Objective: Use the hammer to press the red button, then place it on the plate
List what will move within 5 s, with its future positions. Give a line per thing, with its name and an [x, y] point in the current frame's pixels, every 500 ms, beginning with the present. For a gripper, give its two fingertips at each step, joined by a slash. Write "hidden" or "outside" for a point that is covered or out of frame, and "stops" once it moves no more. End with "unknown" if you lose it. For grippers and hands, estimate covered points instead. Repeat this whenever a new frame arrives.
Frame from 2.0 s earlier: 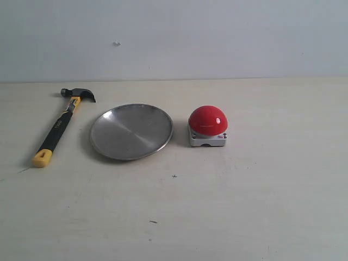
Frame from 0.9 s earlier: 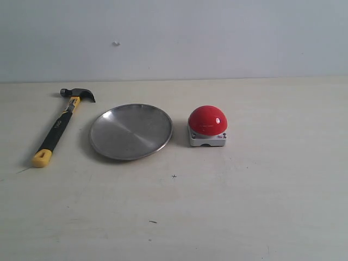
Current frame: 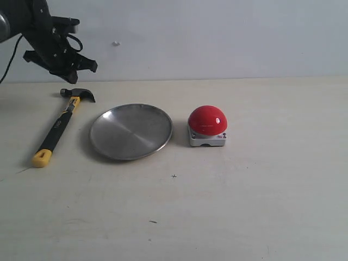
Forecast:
black and yellow hammer: [59, 126] [59, 126] [59, 126] [59, 126] [59, 126] [58, 126] [56, 125] [55, 122] [51, 128] [47, 132] [47, 134]
robot's left gripper: [76, 81]/[76, 81] [73, 97]/[75, 98] [67, 96]/[83, 97] [65, 101]/[81, 103] [63, 110]/[79, 112] [65, 112]/[77, 113] [65, 112]/[77, 113] [66, 108]/[77, 110] [61, 118]/[73, 120] [59, 120]/[71, 122] [59, 114]/[74, 117]

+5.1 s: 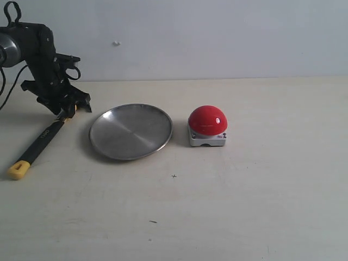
black and yellow hammer: [47, 134] [47, 134] [47, 134] [46, 82] [59, 70] [61, 68] [62, 69] [61, 81] [63, 81] [73, 78] [90, 74]
robot's left gripper: [59, 114]/[75, 117] [58, 117]/[73, 120] [61, 120]/[72, 123] [58, 85]/[70, 87] [82, 74]/[93, 74] [85, 63]/[96, 64] [86, 56]/[98, 59] [81, 59]/[95, 63] [80, 54]/[96, 58] [89, 51]/[104, 53] [107, 47]/[122, 49]
robot's right gripper: outside outside outside outside outside outside outside outside outside outside [233, 134]/[233, 134]

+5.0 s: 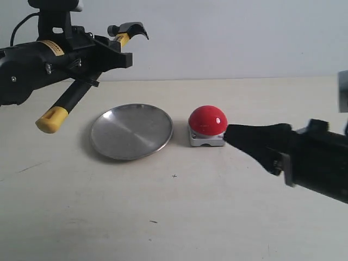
black and yellow hammer: [90, 74] [92, 70] [94, 71] [95, 72] [97, 72] [99, 69] [100, 69] [101, 68] stops
robot's left gripper: [107, 47]/[122, 49] [105, 40]/[121, 40] [109, 41]/[125, 41] [114, 42]/[129, 42] [115, 42]/[130, 43] [119, 38]/[134, 39] [122, 37]/[136, 39] [124, 36]/[139, 39] [124, 34]/[139, 37] stops
robot's right gripper: [233, 134]/[233, 134] [97, 109]/[114, 121] [86, 90]/[108, 105] [72, 80]/[97, 93] [80, 80]/[104, 95] [79, 77]/[98, 100] [67, 75]/[86, 96] [66, 73]/[84, 92] [70, 71]/[80, 83] stops

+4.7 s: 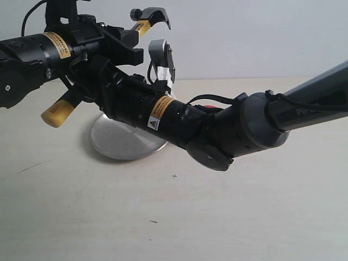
black and yellow hammer: [102, 66] [102, 67] [103, 67] [115, 79] [111, 93] [125, 85] [181, 63] [238, 87] [242, 101] [243, 113] [244, 125]
robot's left gripper: [125, 34]/[140, 37] [127, 34]/[141, 38] [127, 35]/[141, 39] [106, 24]/[137, 30] [53, 30]/[85, 30] [51, 36]/[83, 36] [47, 48]/[65, 48] [5, 43]/[5, 43] outside outside outside
robot's right gripper: [69, 72]/[79, 84] [69, 72]/[78, 84] [70, 74]/[79, 86] [73, 84]/[82, 95] [78, 121]/[91, 128] [109, 100]/[124, 102] [174, 85]/[189, 85] [234, 99]/[251, 96] [231, 121]/[246, 119] [234, 122]/[250, 121] [228, 135]/[243, 134]

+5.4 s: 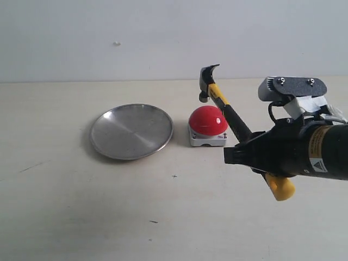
black and yellow hammer: [245, 135] [243, 97] [218, 106] [176, 95] [139, 116] [134, 125] [132, 125] [127, 133] [136, 136] [148, 138] [154, 136]
robot's right gripper: [234, 150]/[249, 149] [232, 150]/[246, 149] [210, 110]/[224, 112] [156, 109]/[166, 116] [120, 126]/[125, 135] [121, 131]/[125, 141] [119, 125]/[122, 140] [106, 122]/[111, 147] [105, 135]/[112, 161] [133, 137]/[147, 156] [148, 120]/[167, 134]

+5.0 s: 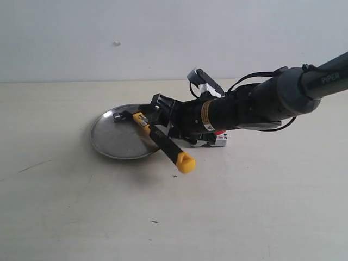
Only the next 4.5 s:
robot's right gripper: [148, 120]/[167, 134] [153, 87]/[164, 91] [211, 81]/[211, 81] [322, 112]/[322, 112] outside outside outside outside outside outside

